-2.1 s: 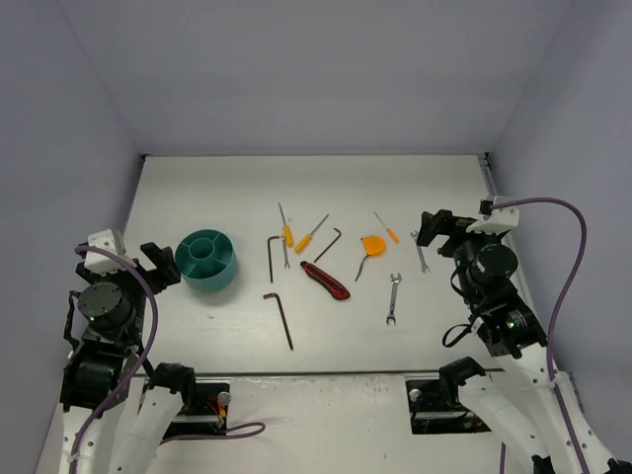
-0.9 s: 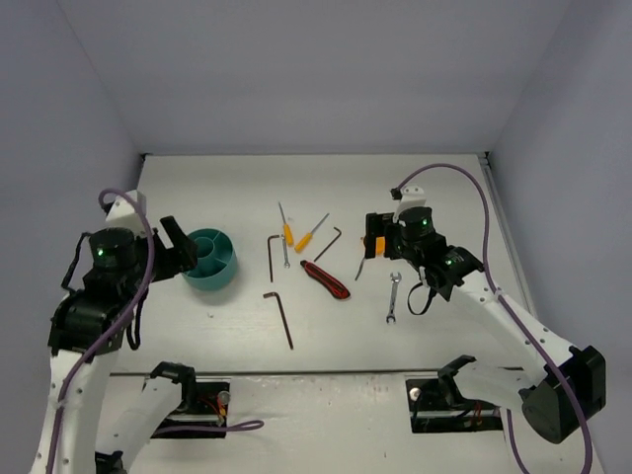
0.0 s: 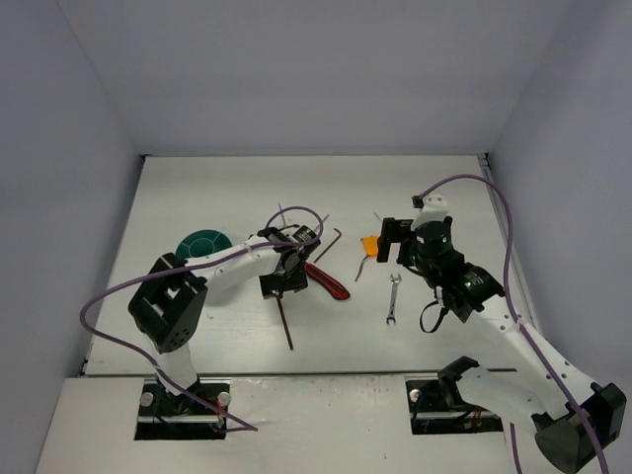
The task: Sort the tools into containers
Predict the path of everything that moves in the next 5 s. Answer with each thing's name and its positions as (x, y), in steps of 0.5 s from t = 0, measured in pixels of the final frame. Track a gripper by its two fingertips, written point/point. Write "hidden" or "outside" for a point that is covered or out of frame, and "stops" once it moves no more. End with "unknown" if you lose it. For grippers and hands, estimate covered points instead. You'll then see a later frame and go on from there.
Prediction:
large hex key: (281, 318) (281, 318) (289, 317) (278, 292) hidden (178, 233) (184, 250) stops
robot's left gripper: (273, 294)/(294, 290) (278, 302)/(292, 298) (284, 300)/(287, 299) (274, 256)/(278, 255) (176, 211)/(180, 210) (168, 200)/(172, 200) (169, 217)/(173, 216) (170, 227)/(173, 226) (173, 239)/(179, 238) (158, 225)/(183, 218) (227, 182)/(252, 181)

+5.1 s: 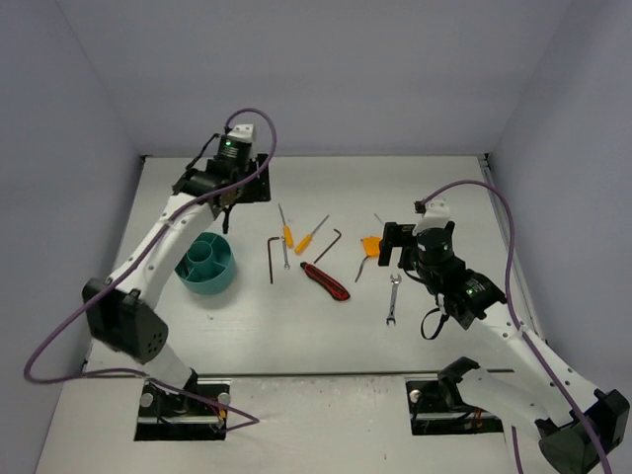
medium hex key: (271, 257) (271, 257) (271, 257) (270, 257) (251, 228) hidden hidden hidden hidden hidden hidden
robot's left gripper: (243, 193)/(267, 192) (264, 238)/(283, 238) (264, 246)/(276, 245) (269, 245)/(272, 245) (257, 193)/(261, 193) (160, 216)/(163, 214) (158, 219)/(161, 218) (169, 228)/(172, 227) (171, 237)/(174, 235) (164, 241)/(182, 234) (189, 189)/(219, 186)
robot's right gripper: (380, 242)/(420, 241) (379, 242)/(419, 240) (379, 243)/(418, 242) (379, 243)/(419, 242) (379, 243)/(419, 241) (378, 243)/(417, 241) (379, 242)/(418, 240) (378, 243)/(418, 240) (378, 243)/(417, 240) (378, 243)/(417, 240) (361, 249)/(398, 246)

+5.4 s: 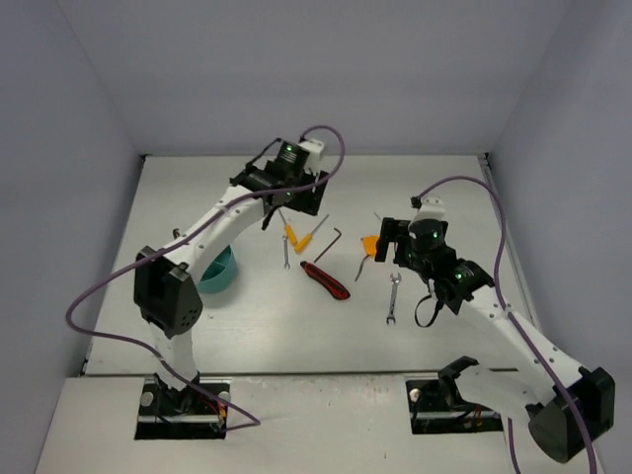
small hex key: (330, 245) (330, 245) (330, 245) (329, 245) (321, 227) (307, 195) hidden (176, 235) hidden hidden hidden
robot's left gripper: (296, 200)/(318, 208) (335, 230)/(345, 237) (333, 236)/(340, 241) (336, 239)/(338, 241) (328, 232)/(331, 233) (300, 165)/(303, 165) (173, 207)/(177, 206) (157, 219)/(160, 217) (167, 230)/(170, 229) (175, 234)/(179, 233) (162, 237)/(178, 231)
robot's right gripper: (377, 243)/(414, 245) (392, 248)/(428, 252) (393, 251)/(429, 255) (393, 252)/(430, 256) (394, 252)/(431, 256) (395, 251)/(432, 255) (387, 256)/(423, 257) (386, 257)/(421, 257) stops

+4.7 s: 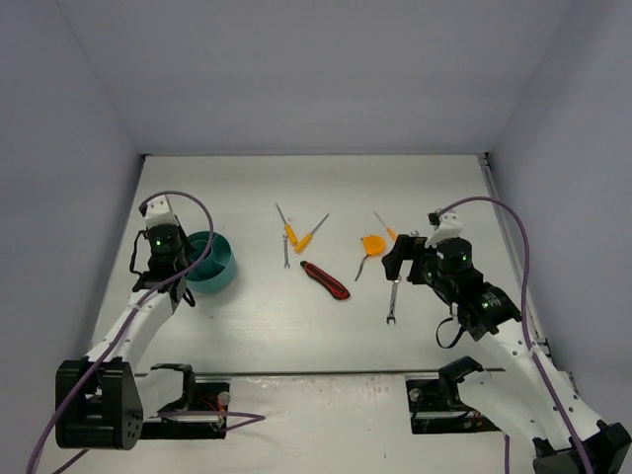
red and black utility knife: (325, 280) (325, 280) (325, 280) (325, 280) (326, 279) (325, 272) (307, 235) (304, 231) (287, 233) hidden hidden
robot's left gripper: (172, 235)/(179, 233) (151, 219)/(178, 209) (186, 232)/(217, 228) (188, 251)/(219, 250) (196, 252)/(226, 252) (233, 252)/(258, 249) (276, 224)/(299, 222) (295, 223)/(307, 222) (278, 216)/(284, 216) (187, 195)/(195, 194) (184, 211)/(191, 210)
robot's right gripper: (383, 258)/(419, 258) (376, 265)/(410, 263) (326, 284)/(358, 269) (322, 295)/(348, 276) (325, 286)/(336, 276) (321, 278)/(330, 270) (307, 248)/(318, 239) (306, 247)/(316, 238) (300, 254)/(330, 228) (322, 262)/(355, 239) (328, 262)/(362, 241)

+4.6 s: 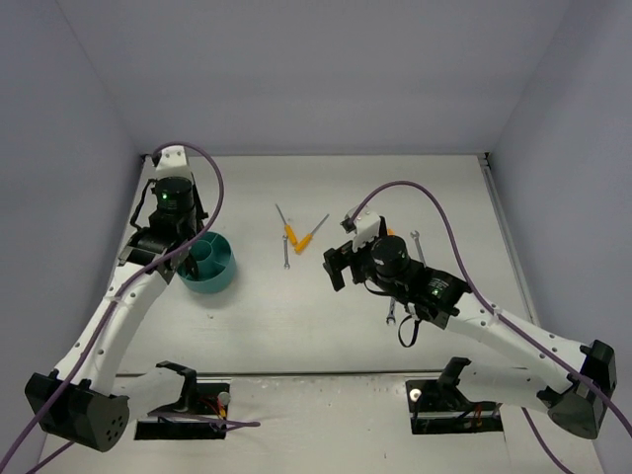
orange-handled screwdriver: (311, 234) (311, 234) (311, 234) (311, 234) (311, 234) (311, 234) (311, 234) (312, 254) stops
robot's left gripper: (184, 198)/(191, 197) (184, 218)/(191, 217) (188, 231)/(198, 228) (179, 217)/(207, 211) (258, 189)/(285, 194) (301, 211)/(319, 217) (307, 232)/(317, 236) (309, 257)/(313, 258) (315, 247)/(325, 250) (317, 252)/(320, 253) (312, 244)/(314, 245)
robot's right gripper: (324, 264)/(357, 241) (329, 262)/(363, 241) (329, 262)/(364, 241) (338, 253)/(373, 238) (353, 248)/(387, 241) (354, 259)/(388, 252) (354, 265)/(388, 258) stops

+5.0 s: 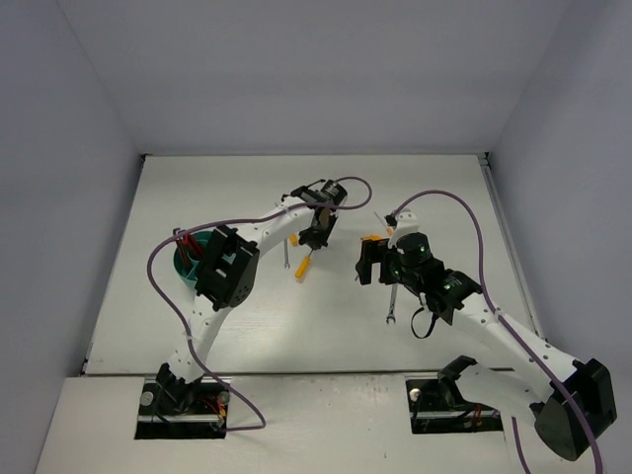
orange-handled screwdriver: (309, 256) (231, 192) (204, 203) (210, 221) (207, 227) (213, 235) hidden hidden hidden hidden hidden
orange-handled screwdriver: (287, 226) (287, 226) (287, 226) (287, 226) (287, 226) (287, 226) (287, 226) (287, 226) (287, 226) (286, 226) (270, 200)
robot's left gripper: (312, 247)/(315, 248) (230, 167)/(234, 167) (201, 180)/(204, 180) (214, 204)/(216, 204) (211, 214)/(214, 215) (204, 212)/(215, 217) (254, 176)/(276, 178) (270, 211)/(288, 208) (272, 215)/(282, 212) (281, 215)/(283, 214) (297, 183)/(300, 183)

